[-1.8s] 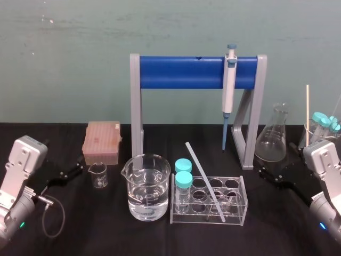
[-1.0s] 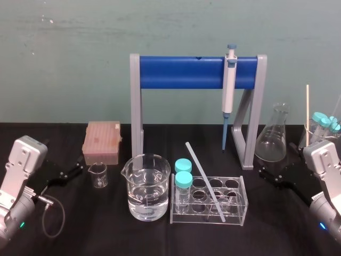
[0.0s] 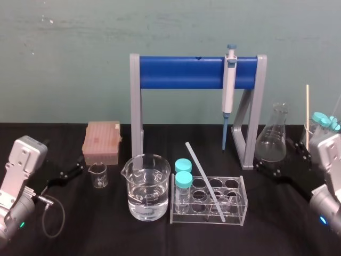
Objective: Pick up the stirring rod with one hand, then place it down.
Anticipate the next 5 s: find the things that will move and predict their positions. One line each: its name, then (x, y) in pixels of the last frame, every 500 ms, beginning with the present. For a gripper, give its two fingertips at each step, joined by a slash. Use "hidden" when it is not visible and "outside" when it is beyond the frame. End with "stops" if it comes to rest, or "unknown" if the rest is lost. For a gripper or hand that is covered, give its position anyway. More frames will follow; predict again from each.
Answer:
translucent white stirring rod: (206, 182) (206, 182) (206, 182) (206, 182) (206, 182) (206, 182) (206, 182) (206, 179) (209, 166) (225, 148) (241, 129)
robot's right gripper: (255, 154)/(284, 140) (216, 145)/(239, 134) (185, 163)/(206, 147) (173, 158)/(193, 142) (170, 161)/(190, 143) (172, 159)/(188, 144) (177, 155)/(184, 148) (181, 153)/(183, 151) (187, 136)/(189, 134) (204, 109)/(206, 107) (234, 81)/(236, 79)

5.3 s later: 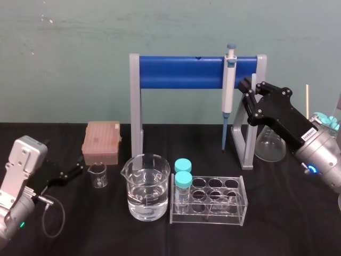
translucent white stirring rod: (250, 118) (249, 119) (248, 119) (247, 119) (247, 119) (246, 119) (243, 120) (227, 135) (218, 153) (215, 158) (213, 165)
robot's right gripper: (240, 81)/(242, 79) (239, 82)/(241, 81) (237, 83)/(240, 81) (237, 83)/(239, 81) (236, 83)/(239, 81) (236, 83)/(239, 81) (236, 83)/(238, 82) (210, 100)/(212, 98) (204, 124)/(206, 122) (199, 124)/(201, 122) (199, 135)/(201, 133)

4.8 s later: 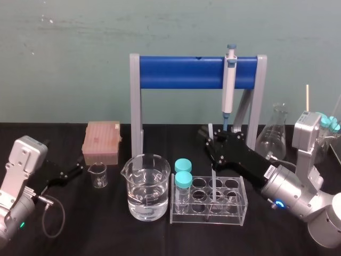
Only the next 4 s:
translucent white stirring rod: (213, 163) (213, 169) (213, 174) (211, 177) (208, 178) (206, 181) stops
robot's right gripper: (197, 131)/(199, 129) (199, 138)/(201, 136) (197, 143)/(199, 141) (197, 145)/(199, 143) (193, 146)/(200, 139) (187, 150)/(205, 135) (198, 147)/(220, 130) (253, 144)/(282, 136) (251, 150)/(280, 143)

